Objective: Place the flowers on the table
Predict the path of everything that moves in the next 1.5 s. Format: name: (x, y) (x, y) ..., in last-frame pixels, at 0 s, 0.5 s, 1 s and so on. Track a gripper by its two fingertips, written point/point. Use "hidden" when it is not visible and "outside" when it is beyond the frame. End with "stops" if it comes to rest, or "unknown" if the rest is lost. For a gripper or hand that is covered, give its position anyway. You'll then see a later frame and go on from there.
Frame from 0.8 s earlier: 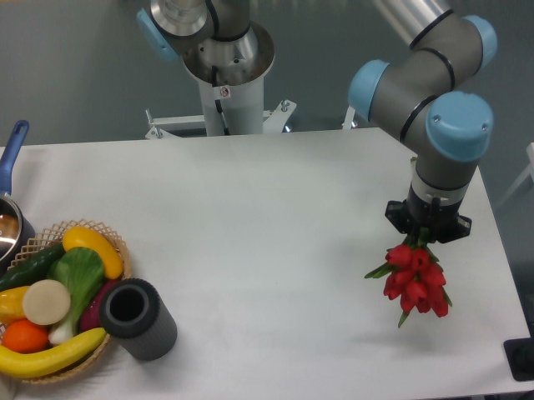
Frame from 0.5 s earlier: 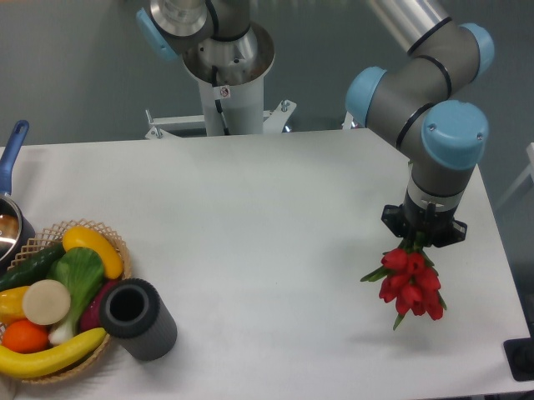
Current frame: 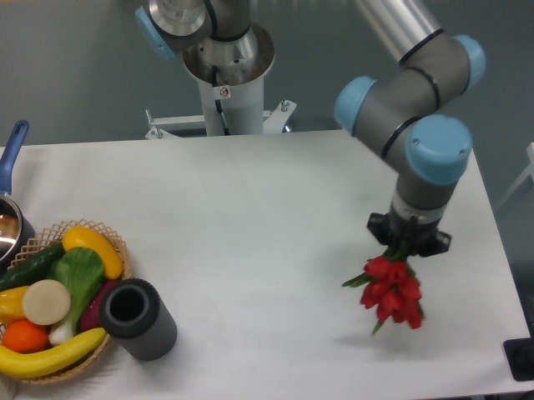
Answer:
red tulip bouquet: (395, 276) (354, 303) (322, 294) (325, 295)
gripper: (412, 254)/(400, 250) (384, 275)/(360, 266) (394, 278)/(348, 261) (441, 259)/(390, 250)

